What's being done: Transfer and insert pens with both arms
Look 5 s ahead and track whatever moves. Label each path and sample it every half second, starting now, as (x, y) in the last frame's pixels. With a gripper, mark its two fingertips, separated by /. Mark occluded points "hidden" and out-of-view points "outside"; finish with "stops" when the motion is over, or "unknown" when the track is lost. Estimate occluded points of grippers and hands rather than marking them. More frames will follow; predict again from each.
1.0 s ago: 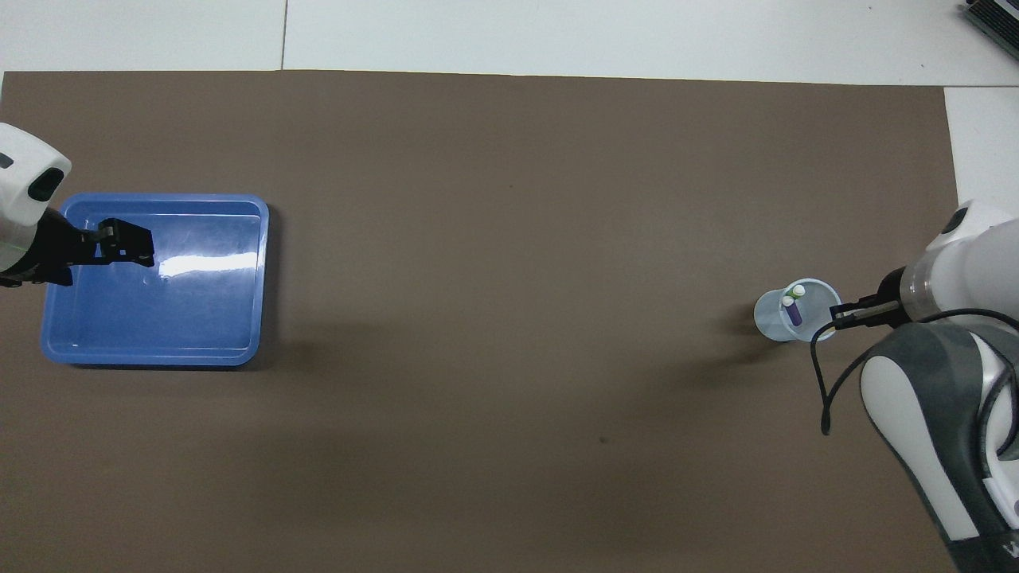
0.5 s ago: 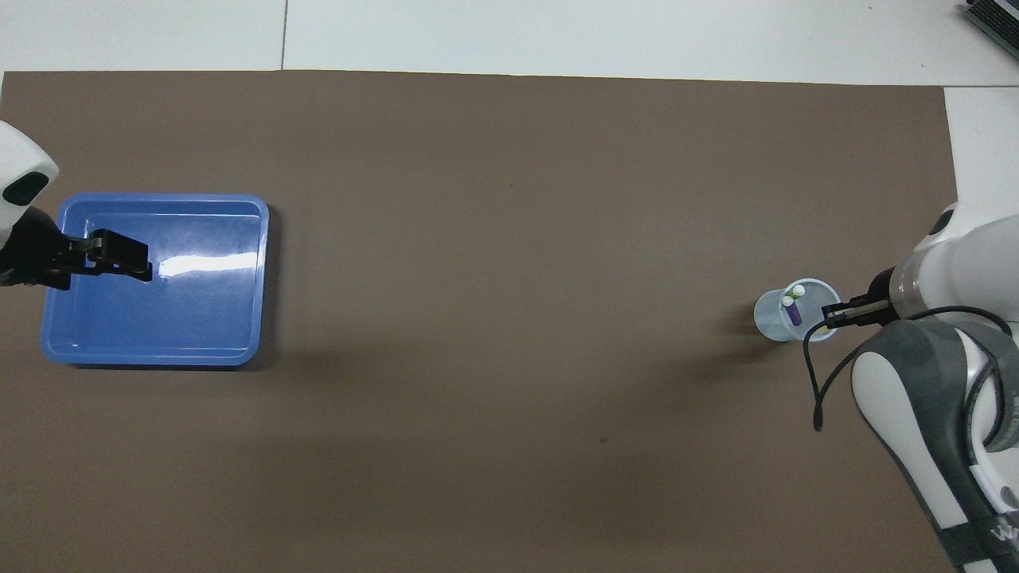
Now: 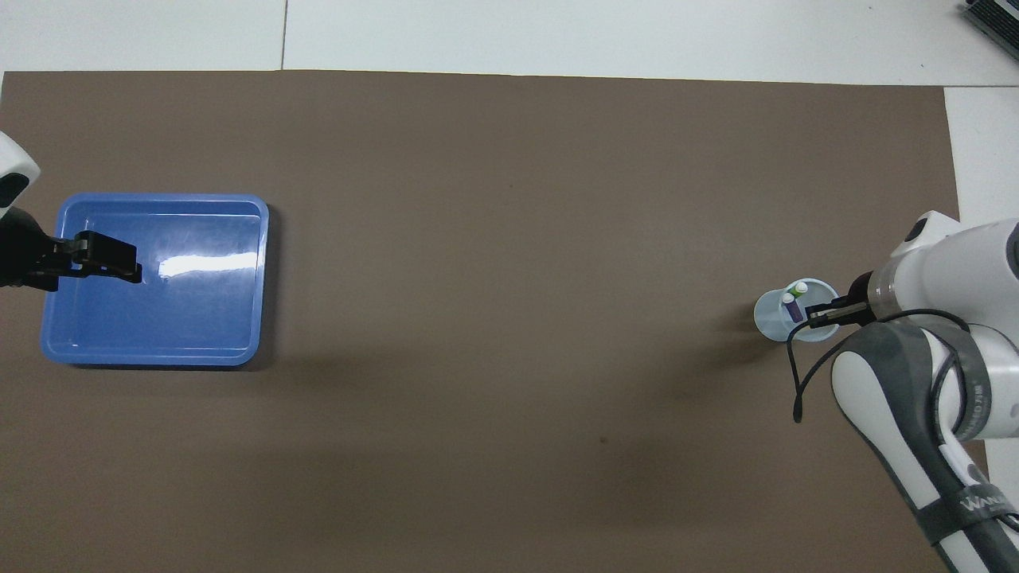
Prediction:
robot's right gripper: (829, 314)/(817, 317) (854, 310)/(803, 318) (867, 301)/(803, 312) (892, 277)/(823, 288) (912, 245)/(839, 257) (955, 224)/(874, 235) (981, 222)/(901, 228) (984, 224)/(901, 232) (989, 244)/(905, 253) stops

